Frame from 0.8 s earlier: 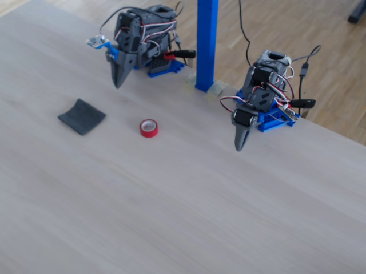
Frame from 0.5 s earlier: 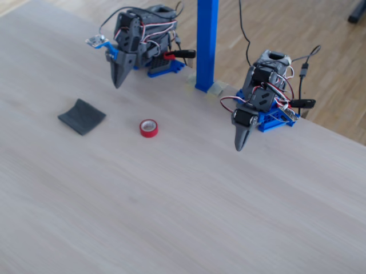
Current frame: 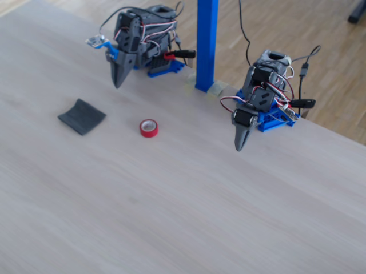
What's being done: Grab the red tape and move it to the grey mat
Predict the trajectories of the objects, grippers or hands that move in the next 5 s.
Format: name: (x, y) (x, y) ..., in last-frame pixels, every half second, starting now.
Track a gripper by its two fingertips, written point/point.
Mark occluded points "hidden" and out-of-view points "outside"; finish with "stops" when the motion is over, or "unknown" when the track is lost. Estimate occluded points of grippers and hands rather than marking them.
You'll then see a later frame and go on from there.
red tape roll: (149, 128) (149, 128) (149, 128) (149, 128) (149, 128) (149, 130) (150, 131) (131, 121) (100, 103) (74, 88) (68, 92)
left gripper: (116, 87)/(118, 88) (117, 84)/(123, 87) (121, 94)/(130, 96) (126, 107)/(137, 108) (131, 120)/(145, 120) (135, 126)/(145, 125) (138, 131)/(146, 130) (121, 122)/(128, 121) (91, 102)/(98, 103) (67, 86)/(72, 88) (63, 90)/(67, 93)

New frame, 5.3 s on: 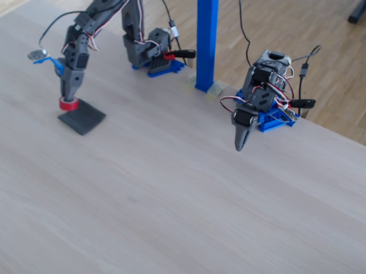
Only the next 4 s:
red tape roll: (69, 103) (81, 114) stops
left gripper: (64, 100)/(68, 103) (75, 111)/(80, 114) (71, 99)/(77, 103) (67, 88)/(74, 91) (76, 85)/(81, 88) (93, 87)/(95, 89) (104, 88)/(105, 89) (113, 88)/(115, 89) (118, 88)/(120, 90)

